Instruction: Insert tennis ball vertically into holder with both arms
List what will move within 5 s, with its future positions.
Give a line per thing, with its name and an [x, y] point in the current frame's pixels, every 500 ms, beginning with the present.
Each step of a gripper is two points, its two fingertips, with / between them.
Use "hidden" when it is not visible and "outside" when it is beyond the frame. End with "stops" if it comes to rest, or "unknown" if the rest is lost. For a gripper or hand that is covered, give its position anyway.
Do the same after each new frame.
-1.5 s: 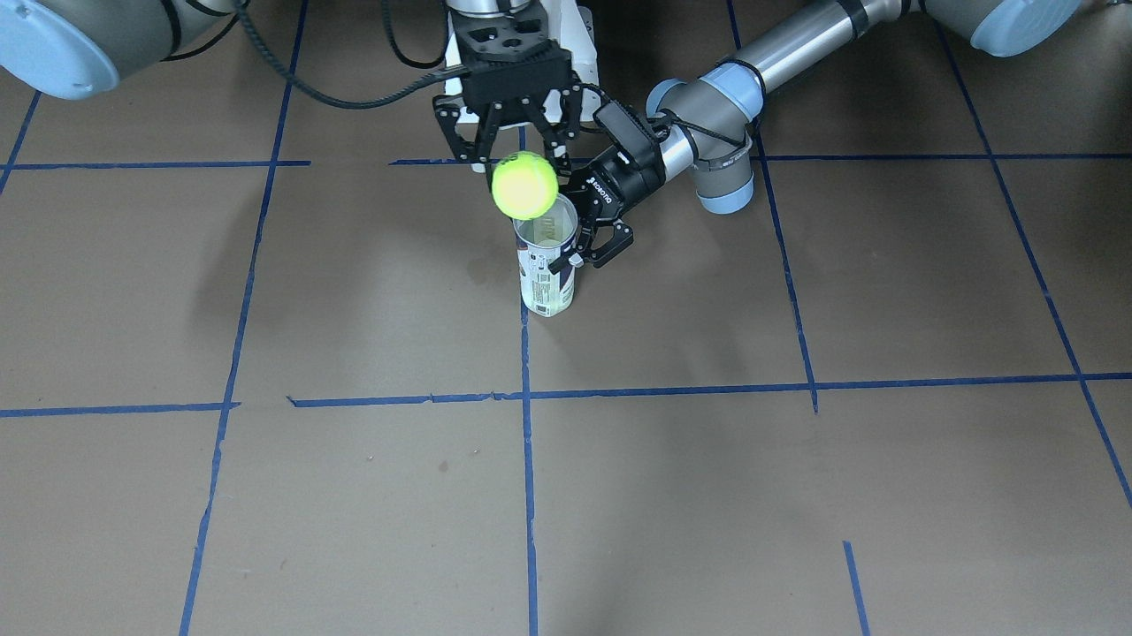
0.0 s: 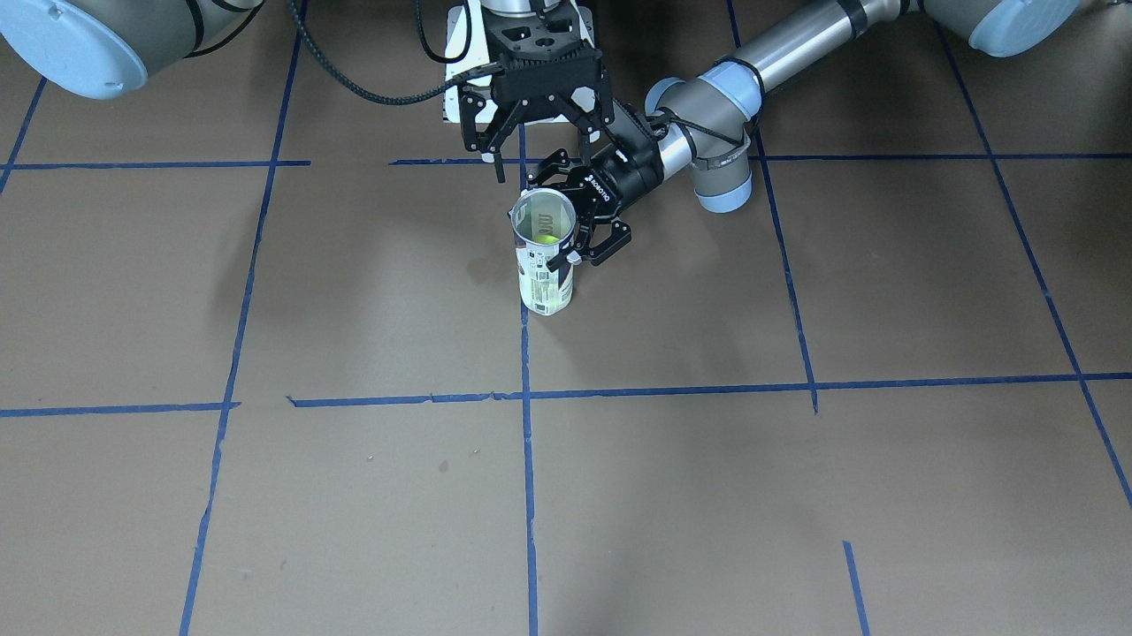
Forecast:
robot's left gripper: [546, 270]/[509, 222] [546, 261]/[505, 208] [540, 233]/[498, 176] [551, 222]/[502, 164] [558, 189]/[496, 134] [653, 223]/[581, 176] [788, 286]/[705, 247] [971, 326]/[878, 286] outside/[1123, 273] outside outside
robot's right gripper: [579, 147]/[502, 166] [548, 145]/[464, 170] [507, 154]/[417, 184] [378, 207]/[279, 242] [138, 273]/[18, 318] outside outside outside outside stops

